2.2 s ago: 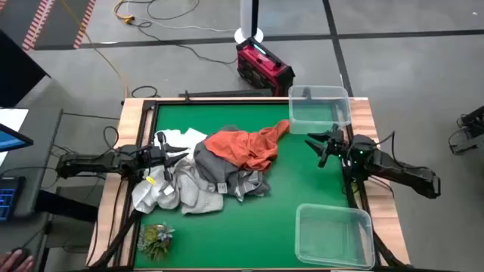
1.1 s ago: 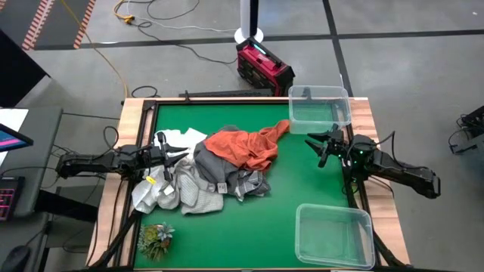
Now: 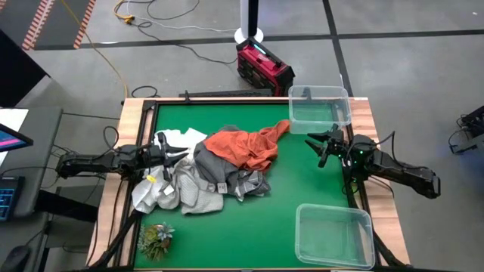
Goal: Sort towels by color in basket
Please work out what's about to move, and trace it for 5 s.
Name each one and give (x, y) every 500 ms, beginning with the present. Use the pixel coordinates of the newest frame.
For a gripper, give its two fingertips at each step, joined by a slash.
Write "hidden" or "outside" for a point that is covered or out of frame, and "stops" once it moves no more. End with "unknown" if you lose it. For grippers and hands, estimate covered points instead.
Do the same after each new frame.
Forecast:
orange towel: (248, 147) (248, 147) (248, 147) (248, 147) (248, 147) (247, 147) (248, 134) (309, 67) (313, 92) (317, 107) (320, 110)
robot's left gripper: (188, 151)/(189, 154) (188, 150)/(188, 153) (188, 158)/(188, 161) (181, 144)/(181, 147) (185, 138)/(188, 147) (186, 134)/(189, 144) (184, 122)/(189, 132) (187, 117)/(192, 126) stops
robot's right gripper: (304, 141)/(307, 135) (304, 141)/(307, 135) (304, 140)/(307, 134) (293, 148)/(294, 140) (265, 159)/(263, 147) (257, 154)/(257, 150) (262, 114)/(262, 113) (329, 51)/(329, 51) (328, 74)/(328, 74) (341, 78)/(341, 77) (342, 91)/(343, 90)

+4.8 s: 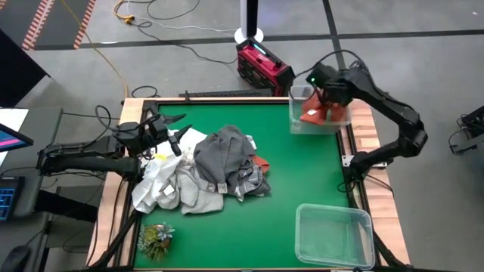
small gray towel: (224, 154) (224, 154) (224, 154) (224, 154) (224, 154) (224, 154) (226, 152) (244, 129) (297, 92) (319, 102) (323, 110)
robot's left gripper: (187, 116)/(192, 124) (187, 117)/(192, 126) (189, 122)/(193, 131) (193, 124)/(197, 133) (196, 131)/(199, 140) (195, 137)/(198, 146) stops
robot's right gripper: (344, 80)/(345, 80) (325, 101)/(326, 100) (307, 112)/(313, 105) (267, 128)/(270, 116) (233, 173)/(231, 160) (221, 178)/(218, 167) (225, 161)/(225, 160) (250, 114)/(251, 113) (317, 68)/(317, 67) (327, 81)/(328, 80) (324, 86)/(324, 85)

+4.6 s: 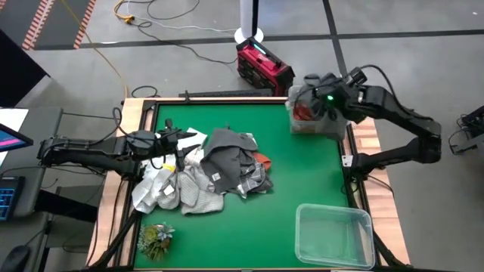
small gray towel: (322, 107) (323, 111) (323, 115) (324, 117) (324, 117) (321, 116) (319, 111) stops
robot's left gripper: (198, 135)/(200, 144) (197, 136)/(200, 145) (196, 141)/(199, 150) (196, 141)/(199, 150) (195, 143)/(198, 151) (196, 145)/(198, 154) (196, 145)/(198, 154) (198, 142)/(200, 152) (197, 142)/(200, 152) (195, 145)/(197, 154) (194, 147)/(195, 156)
robot's right gripper: (329, 82)/(329, 81) (317, 92)/(317, 91) (316, 106)/(318, 105) (315, 99)/(323, 93) (310, 125)/(317, 114) (323, 134)/(329, 123) (325, 131)/(326, 130) (309, 94)/(310, 94) (307, 104)/(308, 104) (306, 104)/(308, 103) (311, 100)/(319, 95)

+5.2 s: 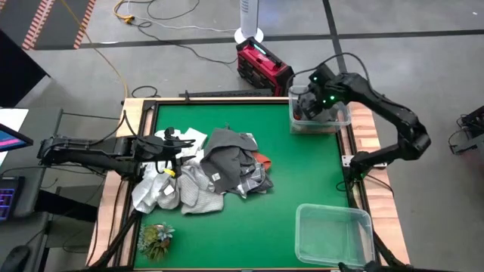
robot's right gripper: (311, 108)/(319, 104) (305, 121)/(312, 117) (311, 107)/(319, 104) (308, 111)/(316, 108) (311, 104)/(319, 100) (317, 88)/(325, 83) (317, 89)/(322, 86) (312, 103)/(312, 103) (310, 102)/(312, 98) (315, 112)/(322, 107) (316, 105)/(322, 101)

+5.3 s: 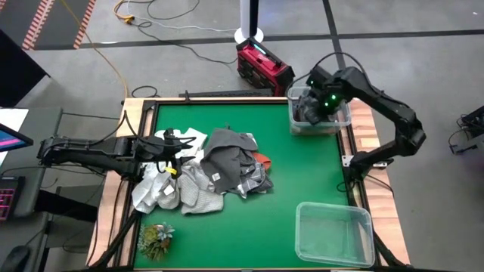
large dark gray towel: (226, 158) (226, 158) (226, 158) (226, 158) (226, 158) (226, 158) (227, 157) (239, 139) (295, 86) (322, 75) (325, 88)
robot's right gripper: (319, 119)/(325, 115) (312, 115)/(318, 111) (311, 119)/(315, 116) (312, 93)/(317, 90) (253, 142)/(255, 133) (227, 150)/(229, 137) (219, 143)/(220, 139) (244, 106)/(244, 105) (334, 11)/(335, 11) outside outside

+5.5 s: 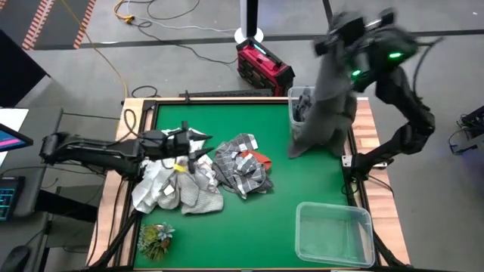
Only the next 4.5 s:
large dark gray towel: (329, 102) (323, 112) (316, 121) (312, 127) stops
robot's left gripper: (214, 138)/(215, 148) (231, 142)/(232, 151) (222, 144)/(222, 154) (211, 145)/(211, 154) (208, 144)/(208, 154) (207, 147)/(207, 156) (203, 145)/(204, 154) (192, 139)/(193, 149) stops
robot's right gripper: (343, 6)/(344, 6) (318, 77)/(319, 77) (323, 97)/(323, 97) (315, 118)/(316, 117) (308, 112)/(316, 108) (304, 100)/(313, 92) (284, 146)/(282, 134) (287, 159)/(282, 149) (290, 161)/(283, 152) (297, 152)/(294, 148)

